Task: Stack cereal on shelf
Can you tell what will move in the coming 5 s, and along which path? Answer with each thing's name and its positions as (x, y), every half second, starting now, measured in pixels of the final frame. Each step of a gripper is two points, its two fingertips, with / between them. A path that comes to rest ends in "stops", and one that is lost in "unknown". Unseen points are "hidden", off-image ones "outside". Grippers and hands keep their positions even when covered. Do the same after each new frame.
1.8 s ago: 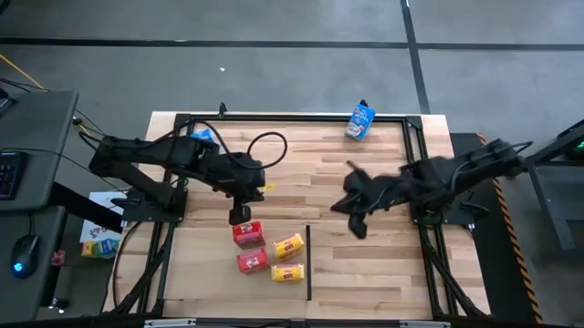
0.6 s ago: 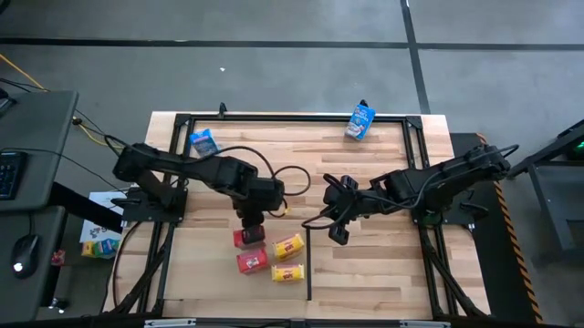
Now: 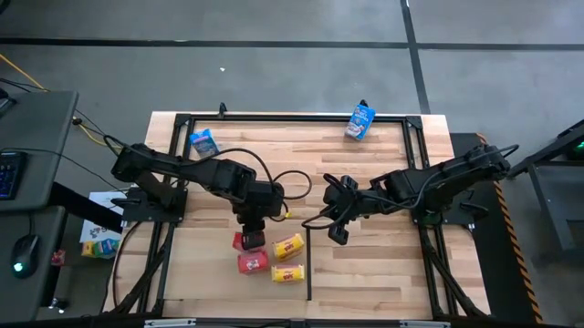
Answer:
robot's left gripper: (261, 235)/(261, 235) (262, 241)/(262, 241) (266, 204)/(266, 204) (256, 167)/(256, 167) (236, 189)/(236, 189) (229, 240)/(229, 240) (235, 247)/(235, 247) (240, 253)/(240, 253) (232, 214)/(232, 214) (226, 150)/(226, 150) (226, 147)/(226, 147)
robot's right gripper: (321, 214)/(321, 214) (321, 214)/(321, 214) (321, 209)/(321, 209) (337, 195)/(337, 195) (350, 187)/(350, 187) (349, 186)/(349, 186) (349, 184)/(349, 184) (349, 184)/(349, 184) (332, 193)/(332, 193) (332, 140)/(335, 139) (349, 147)/(366, 150)

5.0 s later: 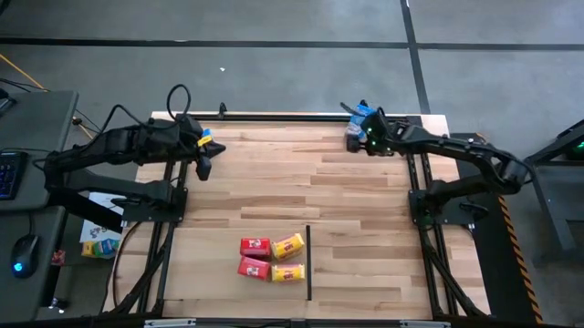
blue Rice Krispies box: (360, 122) (360, 122) (360, 122) (360, 122) (360, 113) (324, 121) (298, 130) (286, 131) (282, 133) (278, 132) (240, 149)
robot's left gripper: (226, 147)/(226, 147) (226, 141)/(226, 141) (227, 139)/(227, 139) (227, 139)/(227, 139) (227, 139)/(227, 139) (228, 122)/(228, 123) (254, 129)/(258, 141) (264, 123)/(270, 137) (279, 123)/(285, 138) (280, 126)/(283, 134) (250, 135)/(251, 141)
robot's right gripper: (349, 147)/(366, 150) (358, 118)/(372, 125) (358, 120)/(373, 127) (361, 122)/(368, 126) (364, 116)/(364, 116) (332, 118)/(332, 118) (307, 130)/(307, 130) (294, 130)/(294, 130) (291, 132)/(291, 132) (288, 135)/(291, 131) (307, 138)/(316, 126)

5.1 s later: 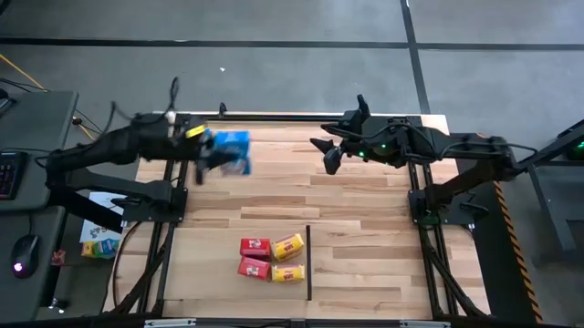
blue Rice Krispies box: (232, 152) (227, 186) (223, 219) (218, 252) (222, 256) stops
robot's left gripper: (239, 148)/(240, 153) (209, 197)/(207, 202) (205, 247)/(202, 253) (222, 249)/(222, 255) (228, 251)/(228, 259) (227, 255)/(227, 266) (222, 251)/(221, 268) (216, 250)/(212, 268) (206, 247)/(197, 263) (194, 184)/(181, 196) (184, 135)/(184, 142)
robot's right gripper: (310, 139)/(320, 127) (313, 141)/(323, 131) (314, 140)/(325, 130) (316, 141)/(326, 132) stops

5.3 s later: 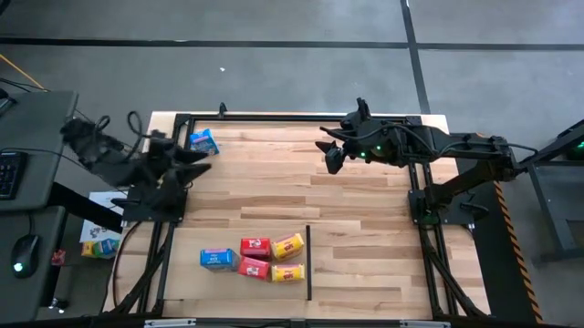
blue cereal box: (204, 143) hidden (204, 143) (204, 143) (204, 143) (204, 145) (203, 146) (202, 145) (201, 138) (238, 128) (225, 210)
robot's left gripper: (208, 154)/(210, 165) (218, 136)/(227, 146) (199, 127)/(209, 139) (198, 121)/(208, 134) (198, 129)/(207, 142) (196, 131)/(204, 144) (200, 135)/(210, 148) (195, 144)/(202, 154) (196, 141)/(199, 145) (232, 124)/(234, 127) (214, 199)/(212, 204)

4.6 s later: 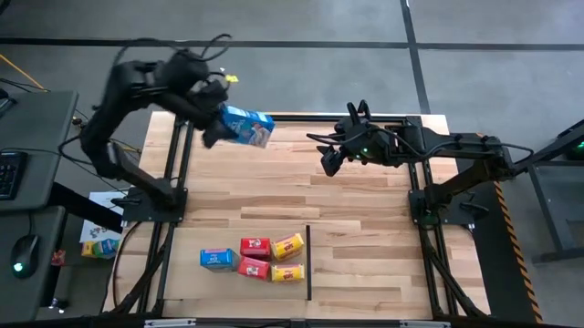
blue cereal box: (245, 126) (220, 231) (193, 311) (208, 310) (212, 302) (216, 292) (219, 287) (217, 284) stops
robot's left gripper: (235, 130)/(237, 134) (206, 227)/(203, 233) (176, 302)/(171, 311) (198, 301)/(195, 310) (176, 281)/(174, 288) (193, 283)/(191, 291) (201, 282)/(198, 292) (207, 274)/(204, 290) (212, 269)/(208, 286) (215, 269)/(210, 286) (217, 193)/(216, 211)

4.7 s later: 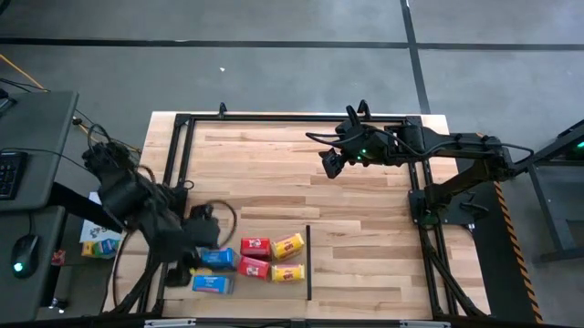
robot's left gripper: (218, 254)/(214, 271) (215, 170)/(212, 187) (214, 149)/(210, 163) (221, 167)/(220, 168) (225, 168)/(225, 168) (222, 170)/(222, 170) (225, 173)/(225, 173) (230, 185)/(230, 185) stops
robot's right gripper: (319, 153)/(330, 145) (321, 156)/(332, 148) (321, 160)/(331, 152) (324, 162)/(333, 154) (353, 171)/(353, 171) (365, 176)/(365, 176) (373, 168)/(373, 168) (366, 168)/(366, 168) (361, 189)/(361, 189) stops

